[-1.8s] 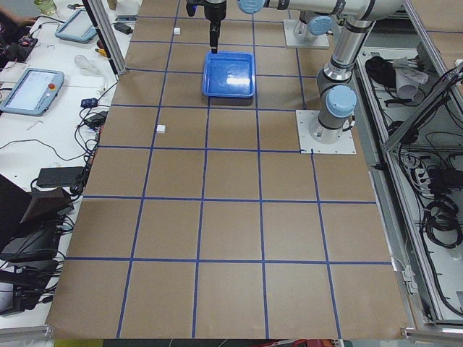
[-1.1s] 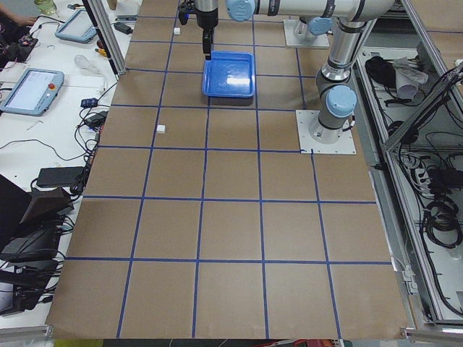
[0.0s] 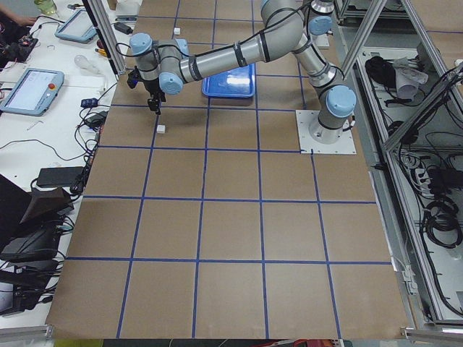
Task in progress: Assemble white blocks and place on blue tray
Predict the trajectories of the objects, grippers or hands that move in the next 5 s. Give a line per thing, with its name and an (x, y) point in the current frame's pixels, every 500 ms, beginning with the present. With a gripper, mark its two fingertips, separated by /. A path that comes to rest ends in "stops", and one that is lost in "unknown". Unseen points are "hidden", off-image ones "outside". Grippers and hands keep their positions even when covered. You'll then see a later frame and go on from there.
white block: (161, 129) (161, 129) (161, 129) (161, 129) (162, 126) (163, 123) hidden hidden hidden hidden (226, 78)
robot's left gripper: (159, 114)/(164, 102) (158, 126)/(163, 113) (159, 132)/(163, 119) (159, 134)/(163, 122) (161, 133)/(164, 126) (166, 123)/(167, 117) (192, 90)/(193, 84) (215, 74)/(215, 68) (227, 74)/(226, 69) (229, 76)/(228, 72) (228, 78)/(227, 70)
robot's right gripper: outside outside outside (201, 9)/(193, 4) (189, 17)/(177, 13) (182, 25)/(168, 21) (182, 27)/(168, 24) (183, 28)/(170, 25) (186, 29)/(172, 26) (189, 31)/(175, 30) (187, 32)/(176, 31)

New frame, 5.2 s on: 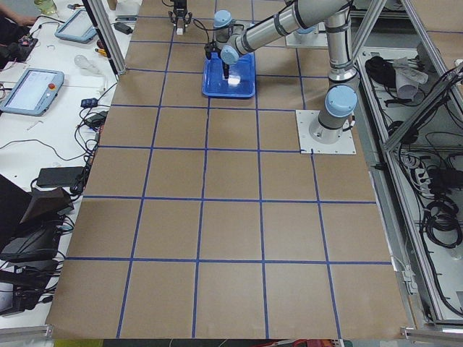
robot's left gripper: (227, 79)/(227, 70) (221, 78)/(221, 67) (221, 84)/(221, 77) (223, 80)/(223, 80) stops
robot's right gripper: (185, 32)/(177, 32) (184, 30)/(179, 30) (193, 33)/(187, 33) (212, 39)/(206, 40) (221, 52)/(214, 53) (226, 65)/(220, 65) (227, 70)/(221, 70) (228, 71)/(222, 71) (229, 71)/(222, 71) (232, 70)/(220, 71) (230, 61)/(214, 61)

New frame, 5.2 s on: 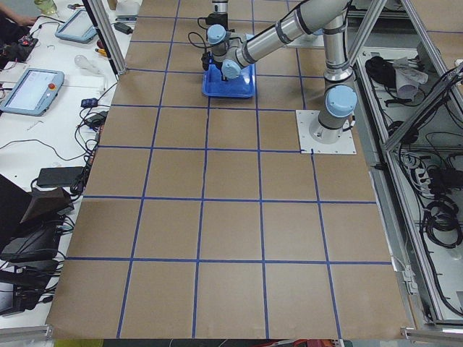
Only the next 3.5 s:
robot's left gripper: (227, 81)/(227, 81) (227, 80)/(227, 80) (225, 77)/(225, 77) (212, 72)/(212, 70) (202, 69)/(203, 61) (202, 59)/(203, 45) (210, 56)/(211, 41) (208, 51)/(210, 37)
robot's right gripper: (229, 52)/(214, 51) (231, 25)/(216, 24) (233, 2)/outside outside outside outside stops

